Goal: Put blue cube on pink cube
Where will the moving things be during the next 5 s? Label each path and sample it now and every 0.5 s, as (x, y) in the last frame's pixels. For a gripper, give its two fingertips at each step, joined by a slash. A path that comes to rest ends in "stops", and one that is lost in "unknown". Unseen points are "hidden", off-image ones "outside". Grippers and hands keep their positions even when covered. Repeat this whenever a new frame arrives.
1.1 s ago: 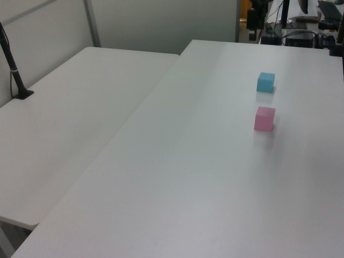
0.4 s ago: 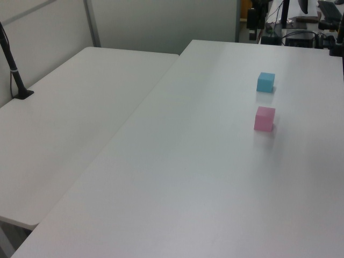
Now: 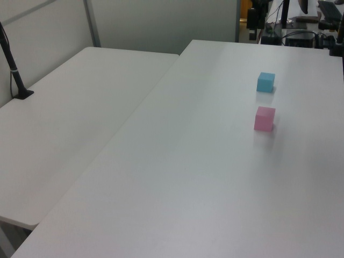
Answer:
blue cube: (266, 82) (266, 82) (266, 82) (266, 82) (266, 82) (266, 82) (266, 82) (266, 82) (265, 81) (267, 59) (271, 23)
gripper: (261, 30)/(253, 40) (264, 26)/(256, 36) (279, 19)/(273, 28) (280, 27)/(274, 36) (275, 63)/(270, 73) (273, 72)/(268, 82) (271, 73)/(267, 83) (270, 76)/(266, 86) (266, 80)/(263, 87) (267, 58)/(264, 65) (274, 20)/(271, 25)

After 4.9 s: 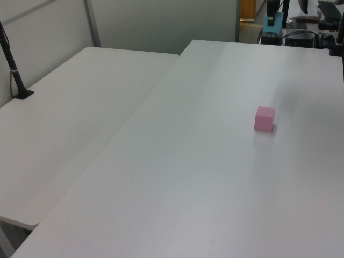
blue cube: (273, 23) (257, 29) (248, 33) (261, 37) (271, 53) (268, 82) (269, 101) (269, 105) stops
gripper: (274, 21)/(271, 26) (257, 28)/(254, 34) (248, 31)/(244, 37) (258, 36)/(255, 42) (276, 43)/(275, 50) (268, 80)/(266, 88) (269, 98)/(266, 107) (269, 98)/(266, 108) (268, 88)/(262, 101) (267, 55)/(261, 67) (267, 36)/(261, 47)

